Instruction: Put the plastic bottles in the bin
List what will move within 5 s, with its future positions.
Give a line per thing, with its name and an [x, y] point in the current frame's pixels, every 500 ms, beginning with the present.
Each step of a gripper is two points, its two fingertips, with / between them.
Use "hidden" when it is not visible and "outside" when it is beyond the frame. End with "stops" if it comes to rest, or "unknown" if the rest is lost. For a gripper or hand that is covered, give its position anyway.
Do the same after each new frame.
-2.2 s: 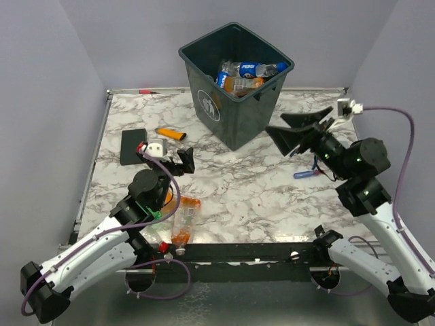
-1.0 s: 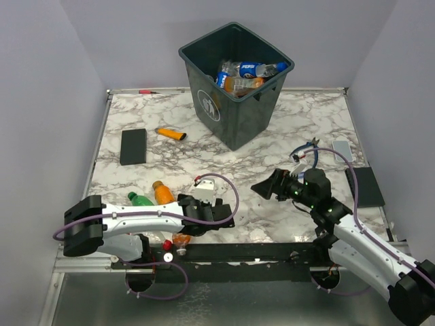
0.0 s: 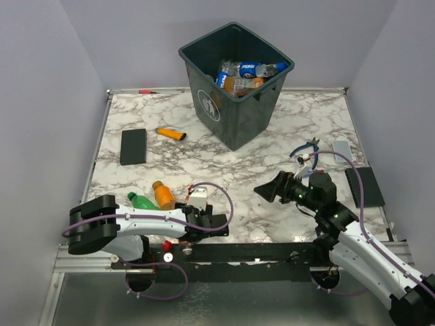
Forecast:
clear bottle with orange label: [193, 223] [208, 197] [220, 148] [224, 134] [220, 130] [225, 131] [237, 148] [241, 172] [237, 170] [233, 168] [251, 180]
robot's left gripper: [181, 223]/[201, 224] [203, 203]/[221, 206] [216, 147]/[231, 149] [227, 132]/[234, 134] [224, 129]/[230, 131] [220, 130]/[230, 134] [179, 116]/[208, 138] [231, 151]/[230, 178] [233, 156]/[228, 174] [233, 156]/[231, 165] [243, 169]/[245, 179]
robot's right gripper: [255, 188]/[268, 188] [259, 179]/[273, 175] [257, 179]/[263, 169] [243, 177]/[246, 167] [230, 170]/[232, 163] [227, 165]/[227, 164] [255, 175]/[259, 172] [257, 189]/[261, 187] [253, 185]/[258, 182] [251, 190]/[261, 180] [277, 170]/[289, 147]

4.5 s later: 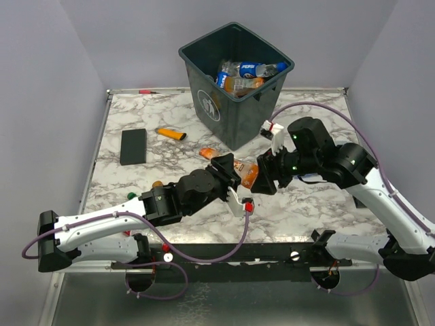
clear bottle with orange label: [233, 168] [251, 180] [262, 187] [262, 186] [258, 148] [253, 32] [239, 39] [227, 65] stops
robot's left gripper: [233, 156]/[231, 165] [243, 169]/[246, 180] [262, 181]/[266, 191] [262, 179]/[266, 188] [219, 152]/[239, 175] [156, 156]/[184, 162] [153, 156]/[180, 162] [158, 156]/[186, 162] [155, 158]/[184, 160] [158, 165]/[186, 162] [165, 162]/[189, 153]
robot's right gripper: [251, 190]/[262, 180] [277, 170]/[290, 147] [265, 155]/[274, 131] [252, 152]/[255, 145] [260, 110]/[264, 106] outside [252, 7]/[258, 9] [229, 25]/[248, 27] [255, 30]/[271, 22] [252, 159]/[262, 153] [255, 182]/[265, 179]

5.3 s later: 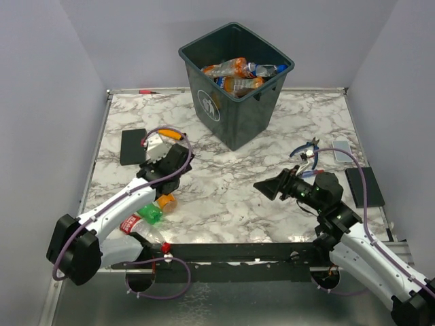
small orange bottle: [164, 196] [166, 195] [171, 193] [190, 173] [191, 144] [187, 142] [189, 143] [199, 158] [203, 169] stops
robot's left gripper: [160, 175]/[181, 163] [155, 192]/[174, 179] [159, 200]/[175, 189] [179, 158]/[195, 154] [176, 169]/[196, 158] [171, 133]/[188, 118] [178, 137]/[196, 128] [194, 148]/[211, 143] [183, 150]/[203, 142] [194, 187]/[207, 169] [201, 182]/[209, 161]
robot's right gripper: [255, 184]/[264, 181] [254, 185]/[264, 183] [254, 186]/[264, 184] [257, 176]/[268, 171] [257, 177]/[268, 173] [258, 180]/[269, 176] [258, 183]/[270, 178] [258, 183]/[270, 178] [258, 186]/[270, 181] [247, 182]/[258, 180] [250, 179]/[260, 176]

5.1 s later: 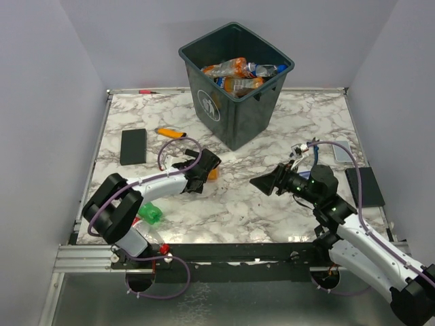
small orange bottle: [204, 172] [207, 172] [210, 165] [214, 144] [222, 163] [218, 169] [216, 169] [214, 168] [214, 168] [240, 117] [258, 60]
robot's left gripper: [200, 181]/[207, 160] [201, 176]/[206, 162] [203, 164]/[214, 156] [212, 139]/[224, 152] [222, 163]/[229, 181] [217, 159]/[226, 177] [216, 159]/[225, 177] [213, 158]/[223, 175] [213, 159]/[223, 176] [181, 137]/[207, 154] [157, 135]/[187, 142]
robot's right gripper: [251, 180]/[261, 176] [253, 178]/[262, 175] [259, 170]/[269, 165] [264, 163]/[275, 155] [254, 162]/[262, 151] [230, 166]/[239, 156] [216, 167]/[225, 159] [211, 164]/[220, 156] [212, 159]/[217, 154] [243, 102]/[252, 98] [270, 27]/[281, 29]

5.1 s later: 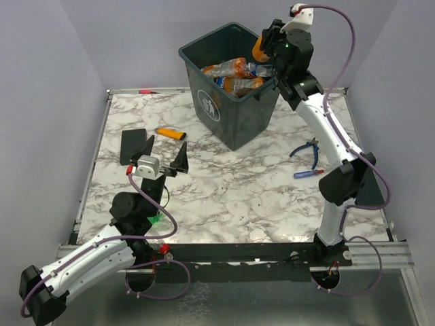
clear bottle with orange label: [226, 68] [224, 72] [219, 76] stops
small orange bottle: [262, 48] [244, 58] [230, 68] [240, 72] hidden hidden hidden hidden hidden hidden hidden
green bottle: [145, 209] [145, 209] [145, 209] [145, 209] [145, 209] [145, 209] [145, 209] [146, 208] [151, 197] [166, 158] [207, 144]
robot's left gripper: [156, 135]/[186, 141] [154, 135]/[184, 140] [157, 135]/[186, 141] [155, 136]/[185, 140] [156, 142]/[183, 134] [136, 180]/[157, 164] [124, 202]/[140, 184] [134, 211]/[149, 194] [142, 206]/[151, 195] [159, 144]/[173, 137] [216, 143]/[226, 155]
robot's right gripper: [265, 31]/[276, 33] [239, 47]/[248, 47] [217, 57]/[235, 59] [237, 27]/[259, 28] [245, 134]/[261, 127] [247, 185]/[260, 181] [245, 190]/[256, 184] [244, 190]/[256, 184] [244, 190]/[256, 183] [249, 175]/[263, 166] [261, 168]/[275, 158]

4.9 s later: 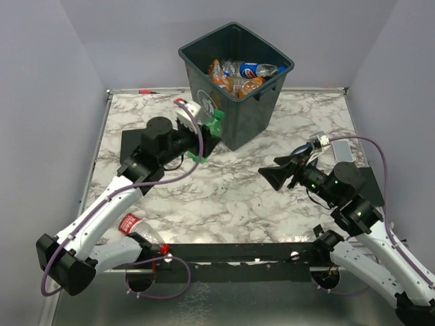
green bottle: [206, 137] [210, 175] [211, 175] [212, 174] [212, 174] [217, 175] [270, 122] [265, 48] [256, 52] [232, 65] [237, 68]
robot's left gripper: [208, 129]/[221, 138] [217, 165]/[224, 182] [218, 163]/[226, 180] [217, 163]/[226, 179] [216, 163]/[225, 178] [211, 156]/[227, 181] [174, 138]/[201, 151] [141, 142]/[170, 137] [131, 149]/[158, 138] [124, 162]/[146, 147] [129, 166]/[154, 151]
robot's right gripper: [260, 168]/[274, 159] [250, 161]/[262, 152] [228, 165]/[239, 155] [220, 162]/[226, 156] [219, 161]/[222, 159] [226, 161]/[230, 158] [285, 109]/[292, 106] [271, 32]/[281, 33] [255, 38]/[263, 39] [222, 54]/[239, 55] [233, 68]/[253, 67]

